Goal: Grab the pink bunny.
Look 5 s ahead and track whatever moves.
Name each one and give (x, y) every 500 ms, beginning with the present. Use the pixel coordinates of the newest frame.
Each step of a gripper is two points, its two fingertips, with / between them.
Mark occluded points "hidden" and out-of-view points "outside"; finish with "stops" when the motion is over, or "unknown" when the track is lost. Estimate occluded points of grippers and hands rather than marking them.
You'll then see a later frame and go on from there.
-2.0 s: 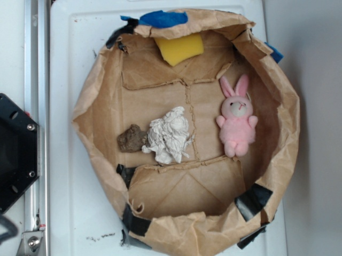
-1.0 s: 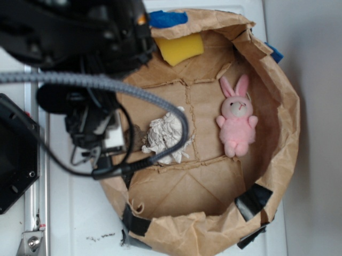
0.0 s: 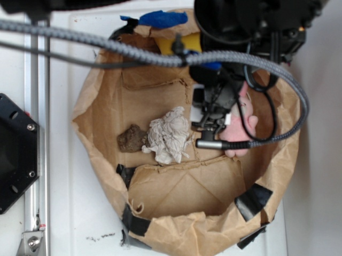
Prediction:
robot's right gripper: (224, 59)/(214, 126) (262, 90)/(225, 140) (261, 129)/(200, 147) (261, 158)/(194, 153) (256, 157)/(192, 152) (229, 169)/(173, 158) (230, 153)/(177, 144) (228, 140)/(176, 135) (231, 163)/(179, 156) (244, 159)/(192, 153) (254, 149)/(203, 145)

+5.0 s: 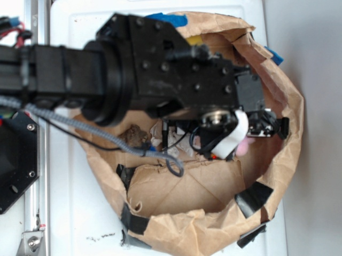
crumpled white paper: (173, 134) (176, 132) (180, 130) (178, 132) (168, 137) (174, 135) (177, 132) (181, 130) (185, 128) (188, 127) hidden
robot's right gripper: (254, 149)/(203, 145) (267, 143)/(216, 139) (266, 143)/(217, 138) (257, 157)/(209, 149) (241, 175)/(193, 164) (252, 163)/(202, 154) (259, 159)/(209, 147) (265, 162)/(217, 148) (262, 163)/(219, 148) (258, 160)/(231, 149) (256, 153)/(231, 145)

